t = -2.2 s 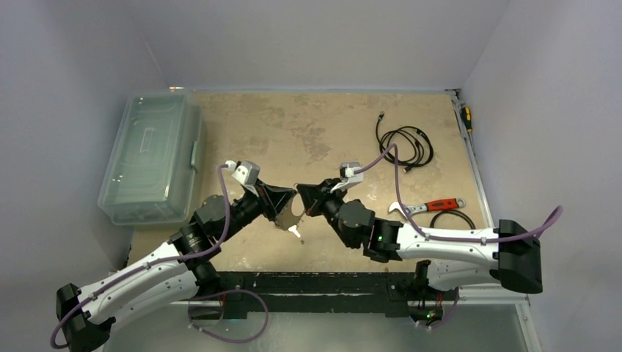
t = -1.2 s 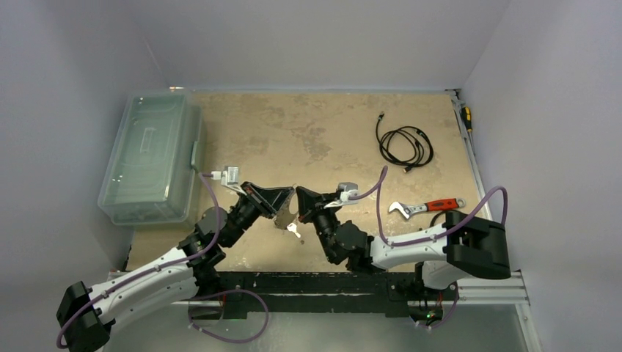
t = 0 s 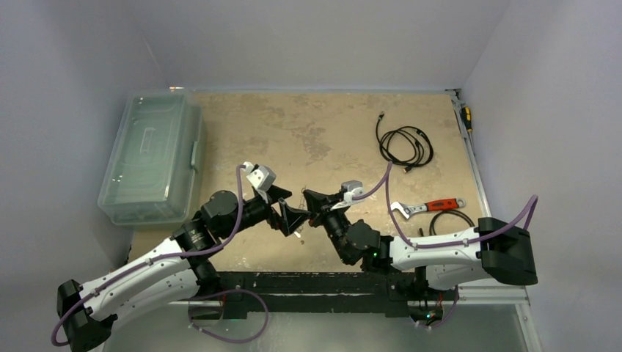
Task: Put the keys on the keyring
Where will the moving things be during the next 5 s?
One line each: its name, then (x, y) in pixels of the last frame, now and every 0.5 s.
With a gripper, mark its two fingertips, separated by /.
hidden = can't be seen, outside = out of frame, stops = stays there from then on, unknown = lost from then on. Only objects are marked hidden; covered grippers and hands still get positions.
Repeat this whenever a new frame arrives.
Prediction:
robot's left gripper: (293, 193)/(311, 213) (294, 195)/(311, 213) (295, 196)/(309, 211) (293, 201)/(310, 218) (295, 197)/(312, 213) (298, 197)/(300, 199) (299, 202)/(301, 204) (297, 203)/(298, 204) (297, 203)/(299, 204) (300, 204)/(301, 206) (302, 205)/(304, 207)
robot's right gripper: (305, 190)/(305, 190) (306, 191)/(306, 191) (307, 190)/(307, 190) (310, 180)/(310, 180) (301, 181)/(301, 181) (301, 181)/(301, 181) (294, 184)/(294, 184) (295, 188)/(295, 188) (297, 193)/(297, 193) (300, 196)/(300, 196) (301, 190)/(301, 190)

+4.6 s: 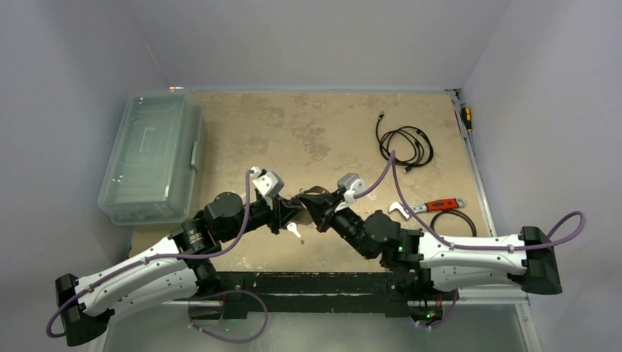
large flat metal keyring: (310, 205) (305, 204) (303, 205) (306, 208) (304, 207) (303, 205) (303, 206) (304, 208) (306, 211) (303, 215) (302, 218)
robot's left gripper: (300, 204)/(301, 206) (301, 203)/(303, 204) (298, 204)/(299, 206) (298, 208)/(299, 210) (295, 205)/(297, 207) (295, 203)/(297, 205) (291, 196)/(298, 206) (284, 201)/(292, 213) (283, 191)/(291, 204) (294, 194)/(299, 205) (299, 201)/(301, 206)

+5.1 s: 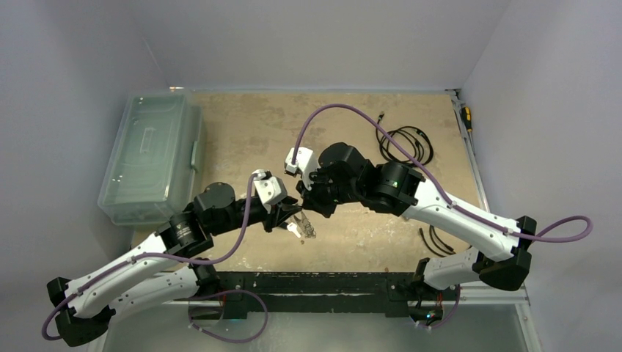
large flat metal keyring: (302, 219) (302, 220) (304, 224) (294, 214) (288, 215) (285, 225) (284, 225) (278, 222) (280, 223) (275, 219) (273, 219)
robot's left gripper: (299, 201)/(302, 207) (301, 202)/(304, 208) (300, 203)/(300, 205) (288, 204)/(289, 205) (283, 207)/(284, 209) (279, 210)/(279, 212) (277, 209)/(278, 210) (276, 208)/(277, 210) (274, 205)/(275, 207) stops
robot's right gripper: (303, 205)/(303, 205) (304, 205)/(304, 205) (302, 203)/(302, 203) (311, 216)/(320, 189) (300, 209)/(302, 190) (294, 209)/(293, 200) (289, 211)/(287, 202) (282, 214)/(280, 206) (281, 216)/(279, 208) (277, 212)/(276, 204) (273, 206)/(272, 200)

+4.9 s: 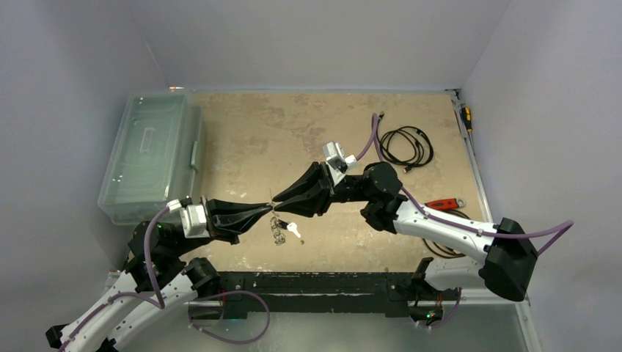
large flat metal keyring: (275, 218) (266, 221) (263, 222) (269, 219) (289, 208) (304, 209) (305, 214) (303, 220) stops
robot's left gripper: (271, 204)/(272, 206) (269, 203)/(270, 205) (265, 202)/(266, 203) (262, 188)/(272, 215) (244, 184)/(260, 211) (258, 183)/(273, 208) (277, 198)/(285, 219) (290, 199)/(294, 213) (294, 198)/(298, 213) (301, 208)/(304, 219) (304, 212)/(305, 218)
robot's right gripper: (275, 207)/(273, 200) (271, 205)/(270, 201) (264, 208)/(264, 208) (266, 207)/(266, 207) (289, 194)/(289, 194) (300, 202)/(300, 202) (308, 207)/(308, 207) (309, 211)/(309, 211) stops

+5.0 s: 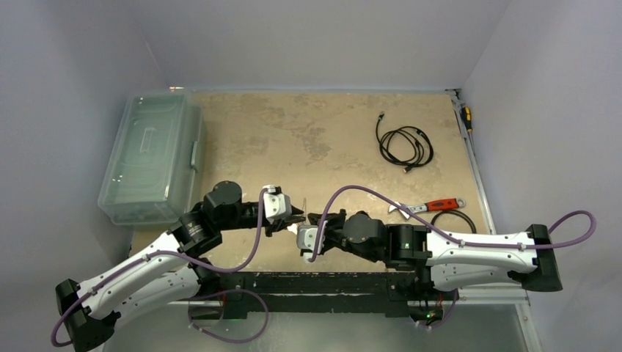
large flat metal keyring: (305, 220) (304, 221) (305, 221) (300, 223) (292, 224) (292, 226) (293, 225) (291, 223) (288, 223) stops
robot's left gripper: (304, 213)/(305, 218) (306, 217)/(306, 219) (300, 214)/(300, 216) (295, 212)/(295, 214) (292, 213)/(292, 215) (291, 214)/(291, 216) (290, 215)/(290, 216) (288, 214)/(289, 216) (286, 213)/(286, 214) stops
robot's right gripper: (308, 215)/(308, 215) (308, 216)/(308, 216) (303, 218)/(304, 213) (315, 211)/(322, 193) (304, 222)/(305, 205) (297, 219)/(297, 207) (292, 216)/(292, 206) (289, 214)/(289, 206) (288, 211)/(288, 208) stops

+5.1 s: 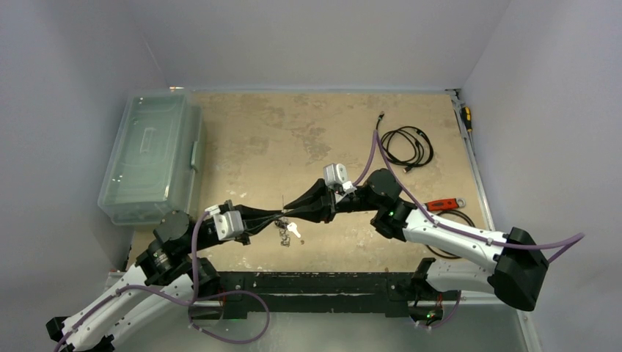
large flat metal keyring: (283, 222) (282, 222) (286, 224) (289, 204) (299, 213) (316, 214) (330, 216) (332, 217) (333, 217) (339, 221) (339, 213)
robot's left gripper: (283, 211)/(284, 213) (281, 211)/(281, 212) (278, 203)/(282, 215) (263, 186)/(279, 217) (264, 179)/(286, 208) (262, 183)/(288, 193) (273, 210)/(290, 212) (284, 217)/(294, 218) (289, 222)/(295, 222) (296, 219)/(297, 219) (301, 216)/(302, 216)
robot's right gripper: (284, 214)/(284, 209) (282, 211)/(282, 211) (283, 210)/(283, 210) (284, 193)/(284, 193) (314, 192)/(314, 192) (327, 196)/(327, 196) (337, 205)/(337, 205) stops

